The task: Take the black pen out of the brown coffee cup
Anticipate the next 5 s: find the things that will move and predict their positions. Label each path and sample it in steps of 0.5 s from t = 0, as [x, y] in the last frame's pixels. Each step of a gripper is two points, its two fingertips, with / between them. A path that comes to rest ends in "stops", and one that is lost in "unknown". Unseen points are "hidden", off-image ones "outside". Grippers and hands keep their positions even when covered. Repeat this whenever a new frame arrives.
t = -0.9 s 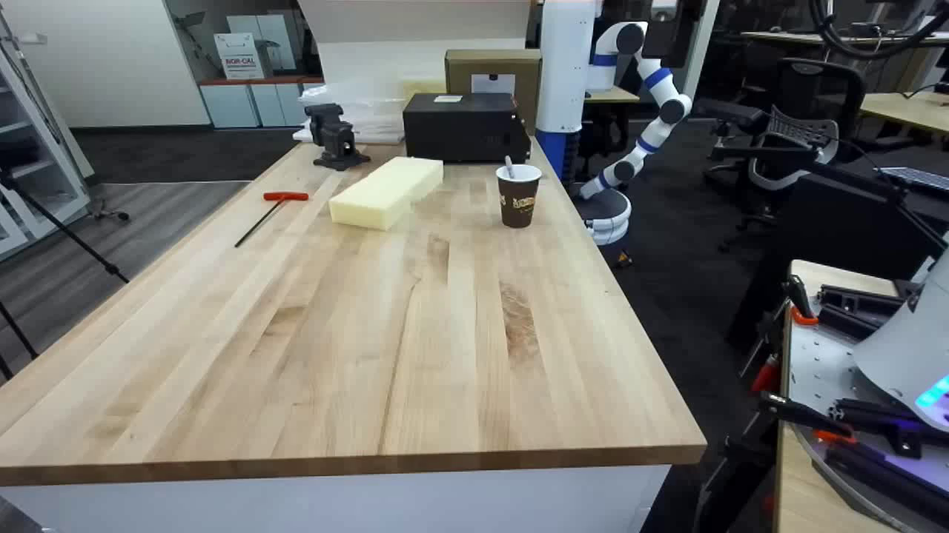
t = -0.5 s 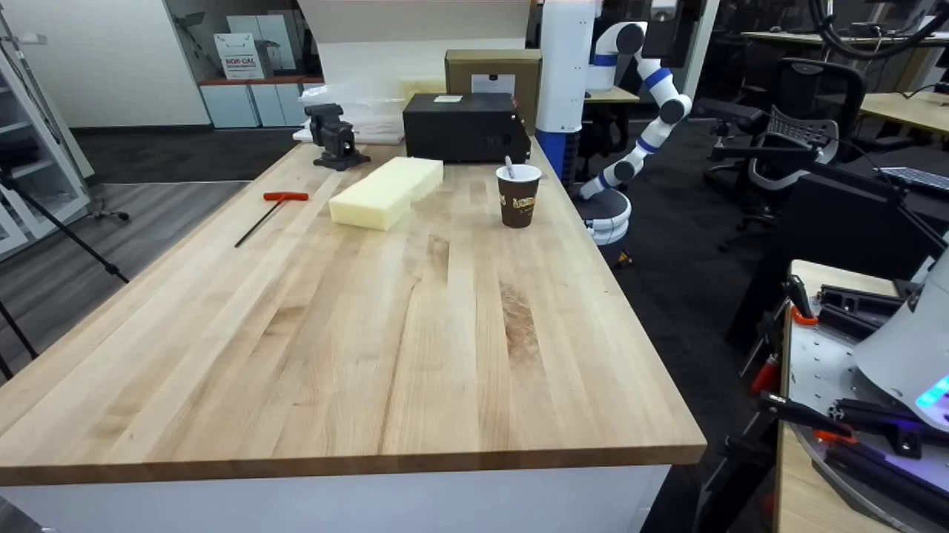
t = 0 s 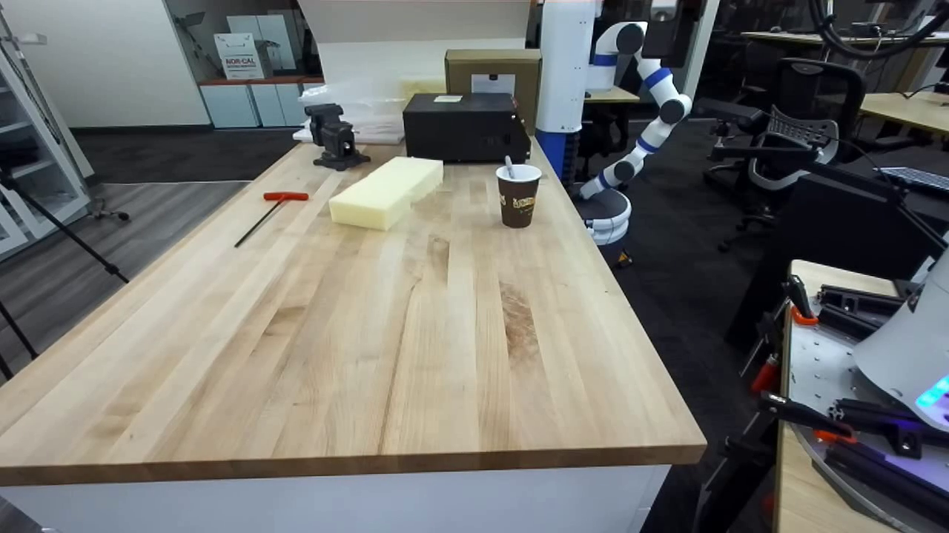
gripper: [670, 67]/[656, 59] [669, 67]/[654, 59] [617, 76]/[595, 76] [550, 88]/[523, 97] [539, 94]/[511, 108] [537, 106]/[509, 122] [521, 115]/[492, 130] [522, 134]/[494, 150] [520, 151]/[503, 162] [514, 158]/[509, 161] [509, 157]/[506, 159]

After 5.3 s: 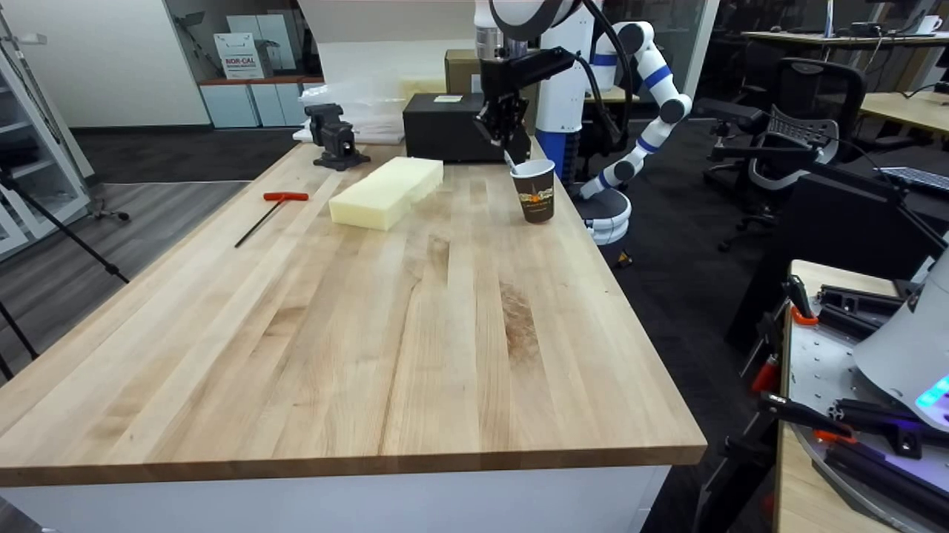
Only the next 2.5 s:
black pen with gray barrel: [520, 182] [518, 167] [512, 153] [511, 150] [523, 187] [534, 225]
gripper: [504, 152]/[501, 154] [498, 138]/[494, 140] [494, 124]/[490, 126] [483, 114]/[480, 116] [465, 145]/[461, 147] [484, 180]/[481, 182]

